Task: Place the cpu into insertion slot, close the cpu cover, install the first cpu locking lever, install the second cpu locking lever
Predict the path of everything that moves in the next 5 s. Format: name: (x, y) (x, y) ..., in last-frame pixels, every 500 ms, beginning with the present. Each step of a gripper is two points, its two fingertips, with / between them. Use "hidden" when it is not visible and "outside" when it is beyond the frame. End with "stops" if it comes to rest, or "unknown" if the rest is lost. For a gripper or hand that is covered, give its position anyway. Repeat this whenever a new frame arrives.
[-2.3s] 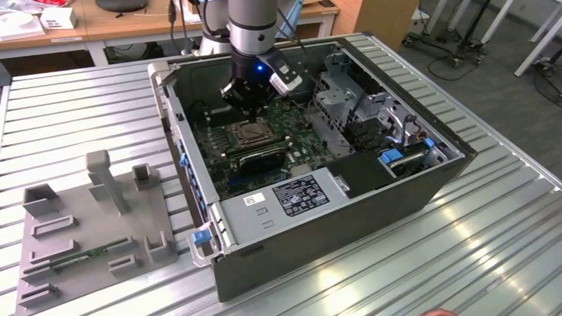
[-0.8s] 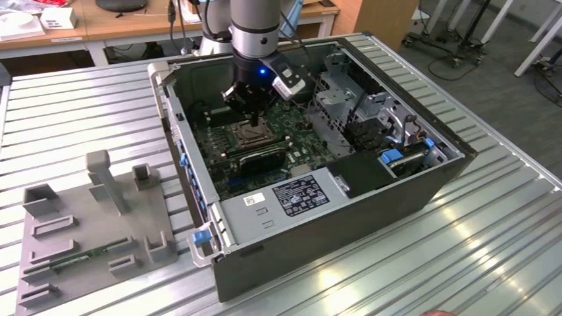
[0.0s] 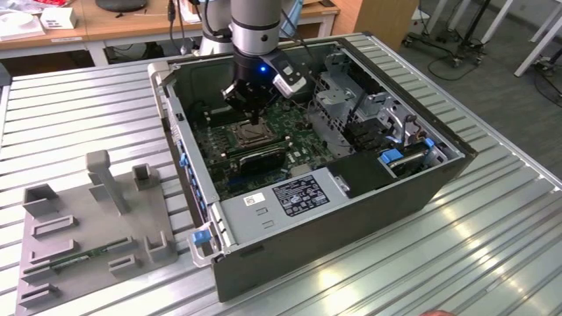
gripper: (255, 123)/(255, 123) (256, 125)/(256, 125) (257, 127)/(257, 127) (258, 129)/(258, 129) (258, 130)/(257, 130) (254, 131)/(254, 131) (251, 132)/(251, 132) (250, 133)/(249, 133) (248, 136)/(248, 136) stops

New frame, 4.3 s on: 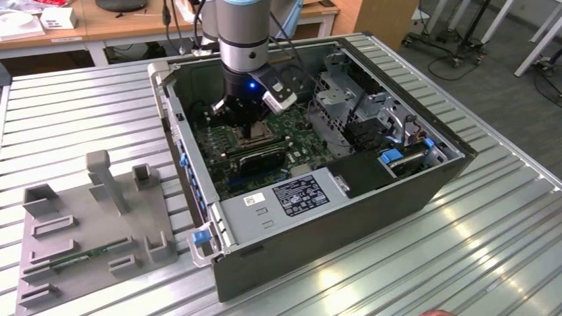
gripper: (248, 137)/(247, 137) (247, 138)/(247, 138) (246, 140)/(246, 140) (244, 142)/(244, 142) stops

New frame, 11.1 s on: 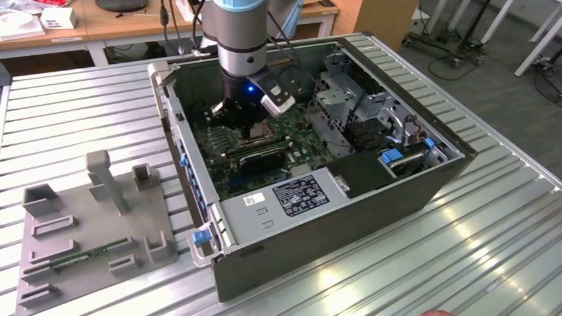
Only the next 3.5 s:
gripper: (247, 137)/(247, 137) (252, 135)/(252, 135) (253, 133)/(253, 133) (253, 130)/(253, 130) (252, 128)/(252, 128) stops

